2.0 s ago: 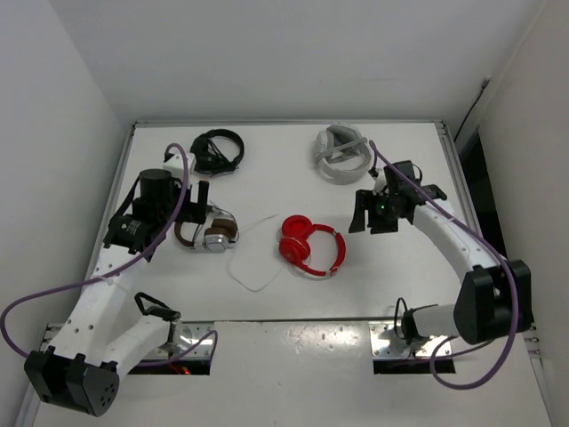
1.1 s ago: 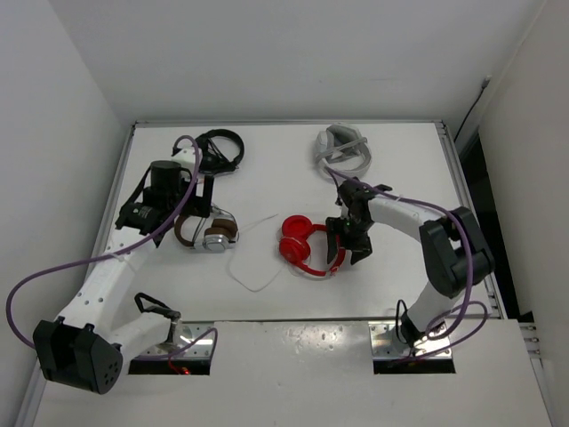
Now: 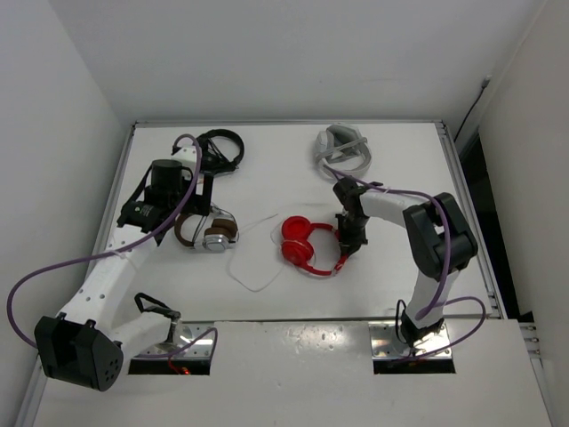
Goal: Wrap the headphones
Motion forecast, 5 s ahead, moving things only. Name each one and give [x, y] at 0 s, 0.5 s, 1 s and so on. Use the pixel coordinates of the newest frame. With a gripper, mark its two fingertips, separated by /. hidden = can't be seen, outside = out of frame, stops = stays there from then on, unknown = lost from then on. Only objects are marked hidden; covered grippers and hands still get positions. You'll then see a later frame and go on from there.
red headphones: [311, 246] [324, 194] [357, 182] [380, 169] [379, 169] [381, 164] [386, 158] [343, 170] [313, 202] [320, 230] [323, 246]
white headphone cable: [268, 254] [271, 250] [277, 246] [282, 243] [282, 243] [282, 242] [285, 241] [290, 236] [290, 212] [292, 206] [296, 211]
robot's left gripper: [173, 193]/[205, 199] [180, 186]/[213, 195] [237, 221]/[257, 237] [258, 219]/[276, 236] [274, 225]/[287, 240] [283, 226]/[293, 238] [284, 236]/[284, 236] [309, 222]/[309, 222] [305, 162]/[305, 162] [269, 112]/[269, 112] [275, 127]/[275, 127]
robot's right gripper: [345, 256]/[346, 256] [361, 187]/[362, 187] [395, 181]/[397, 180] [423, 161]/[424, 160] [420, 159]/[421, 159] [424, 151]/[425, 150] [430, 154]/[431, 154] [375, 172]/[376, 172] [350, 195]/[351, 195] [357, 214]/[358, 213] [352, 221]/[353, 220]

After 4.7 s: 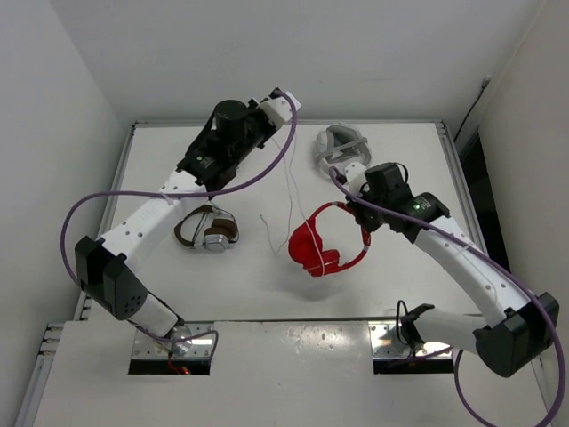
red headphones: [325, 241] [322, 225] [331, 184] [356, 170] [366, 171] [362, 172] [358, 175] [357, 177] [358, 178] [362, 178] [365, 180]
white headphone cable: [293, 205] [298, 209] [304, 210] [308, 220] [310, 225] [316, 221] [318, 220] [318, 222] stops
robot's left gripper: [270, 112]/[270, 112] [278, 142]/[278, 142] [282, 188]/[282, 188] [292, 224]/[293, 224] [305, 236]/[305, 236] [285, 232]/[288, 235] [268, 230]/[270, 238] [279, 264]/[276, 273] [286, 266]/[282, 274] [291, 270]/[287, 277] [289, 273]/[287, 275]
robot's right gripper: [358, 218]/[360, 217] [348, 212]/[349, 212] [372, 171]/[373, 171] [397, 181]/[398, 182] [405, 184]/[406, 185] [403, 185]/[404, 185] [395, 187]/[396, 188] [395, 189]/[396, 189] [394, 190]/[395, 190] [399, 191]/[400, 192] [402, 194]/[403, 194]

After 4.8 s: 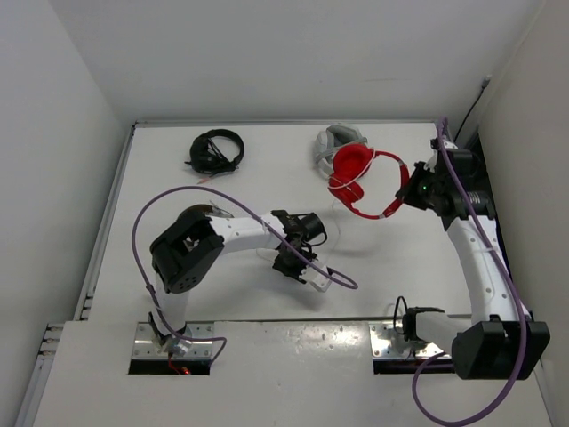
red headphones: [364, 180] [367, 180] [344, 184] [342, 217] [350, 225] [344, 238] [343, 245] [361, 229] [360, 234] stops
white headphone cable: [321, 222] [324, 224] [330, 214] [341, 221] [346, 218] [339, 226] [335, 233] [340, 230] [340, 235] [335, 234] [330, 228]
robot's left gripper: [291, 271]/[287, 277] [287, 276]/[287, 276] [316, 285]/[316, 285] [338, 215]/[338, 215] [324, 171]/[324, 171] [283, 119]/[283, 119] [290, 165]/[290, 165] [300, 234]/[300, 234] [307, 256]/[308, 257] [289, 227]/[296, 237] [283, 194]/[291, 207]
robot's right gripper: [400, 194]/[401, 194] [403, 194]/[404, 195] [382, 191]/[383, 191] [378, 215]/[379, 215] [390, 220]/[391, 220] [384, 224]/[386, 224] [374, 228]/[375, 227] [402, 222]/[404, 222] [408, 231]/[409, 231] [400, 232]/[401, 231] [399, 231]/[400, 231]

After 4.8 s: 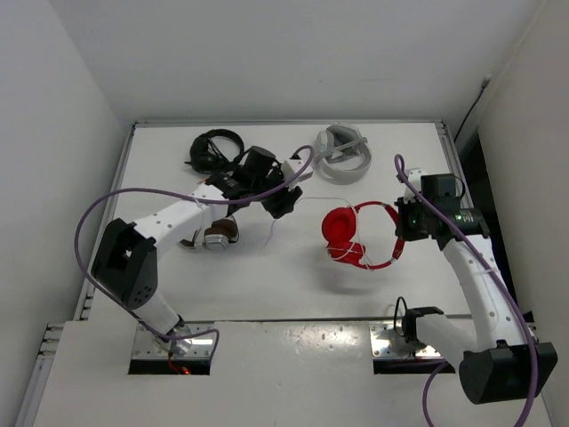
red headphones: [358, 236] [362, 234] [372, 231] [369, 232] [368, 232] [370, 231] [373, 230] [369, 223] [358, 205] [354, 178] [348, 176]
white headphone cable: [331, 230] [327, 223] [332, 230] [332, 230] [332, 230] [334, 230] [336, 230] [334, 226] [328, 216] [330, 197] [330, 196]
robot's left gripper: [284, 196]/[292, 209] [271, 190]/[278, 205] [260, 186]/[262, 202] [268, 191]/[261, 205] [266, 204]/[261, 210] [271, 211]/[265, 215] [270, 211]/[267, 213] [267, 215]/[267, 215] [271, 249]/[271, 249] [275, 278]/[275, 278] [278, 290]/[278, 290]
robot's right gripper: [398, 232]/[400, 231] [401, 231]/[403, 231] [412, 231]/[414, 231] [411, 232]/[412, 232] [409, 232]/[411, 232] [411, 232]/[412, 232] [412, 232]/[413, 232] [411, 232]/[412, 232] [396, 211]/[397, 211] [385, 197]/[386, 198] [381, 191]/[382, 191]

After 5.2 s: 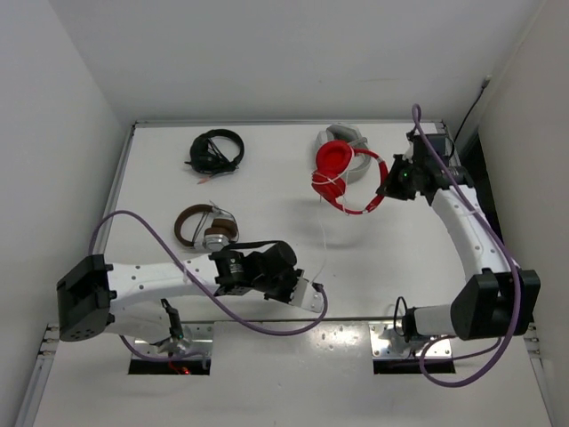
red headphones: [345, 175] [348, 171] [343, 167] [340, 166] [330, 185] [331, 202] [319, 214] [312, 221] [307, 233] [312, 231] [319, 221]
white headphone cable: [330, 196] [332, 197] [327, 196] [327, 193] [322, 202] [324, 207] [315, 215] [311, 222] [312, 225] [312, 221] [312, 214]
robot's left gripper: [296, 290]/[296, 290] [315, 309]/[315, 309] [311, 322]/[311, 322] [308, 323]/[308, 323] [339, 294]/[339, 294] [331, 189]/[331, 189] [324, 154]/[324, 154] [330, 172]/[330, 172] [318, 147]/[318, 147] [303, 149]/[303, 149] [290, 144]/[290, 144]
robot's right gripper: [380, 191]/[381, 191] [379, 191]/[380, 192] [370, 187]/[371, 188] [365, 188]/[366, 189] [373, 189]/[375, 190] [368, 205]/[370, 205] [353, 212]/[354, 212] [345, 216]/[346, 215] [335, 225]/[336, 224] [347, 224]/[348, 223] [352, 212]/[353, 211]

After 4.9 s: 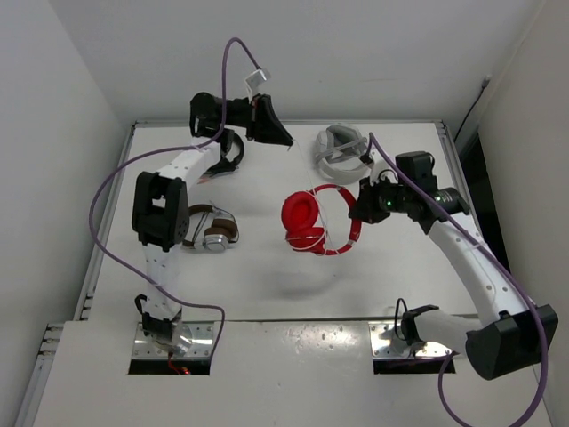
red headphones: [317, 222] [323, 220] [323, 215] [323, 220] [321, 215] [328, 217] [337, 221] [340, 220] [340, 213] stops
white headphone cable: [311, 213] [317, 215] [316, 209] [312, 226] [312, 223] [316, 219] [327, 221] [331, 218] [332, 212] [328, 207] [332, 213]
robot's left gripper: [292, 142]/[292, 142] [286, 163]/[286, 163] [292, 145]/[292, 145] [281, 215]/[281, 215] [290, 233]/[290, 233] [308, 236]/[308, 236] [320, 244]/[320, 244] [324, 243]/[324, 243] [319, 257]/[322, 256] [315, 247]/[318, 247] [305, 246]/[308, 247]
robot's right gripper: [350, 214]/[351, 213] [356, 213]/[357, 213] [356, 211]/[357, 210] [360, 212]/[361, 211] [356, 220]/[357, 220] [364, 223]/[365, 223] [370, 234]/[371, 235] [374, 234]/[375, 235] [371, 229]/[372, 230] [369, 220]/[374, 222] [374, 219]/[391, 224]

